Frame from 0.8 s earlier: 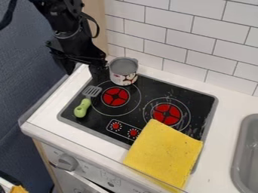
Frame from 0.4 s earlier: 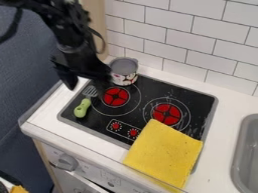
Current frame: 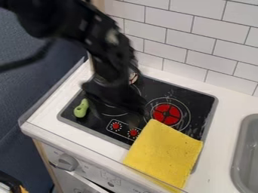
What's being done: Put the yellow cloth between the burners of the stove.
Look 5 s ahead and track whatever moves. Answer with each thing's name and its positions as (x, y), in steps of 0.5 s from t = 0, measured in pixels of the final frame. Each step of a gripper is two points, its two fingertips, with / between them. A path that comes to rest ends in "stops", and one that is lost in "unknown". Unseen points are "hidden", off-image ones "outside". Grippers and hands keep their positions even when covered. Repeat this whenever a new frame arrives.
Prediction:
yellow cloth: (164, 155) (164, 155) (164, 156) (173, 145) (184, 125) (178, 112) (162, 104) (149, 97) stops
black gripper: (98, 118)/(132, 129) (130, 145)/(161, 159) (142, 151)/(171, 166) (156, 135)/(185, 148) (168, 116)/(195, 125) (163, 103)/(189, 111) (147, 95)/(172, 102) (134, 86)/(159, 92) (135, 69)/(163, 74) (130, 63)/(158, 68) (129, 62)/(157, 68)

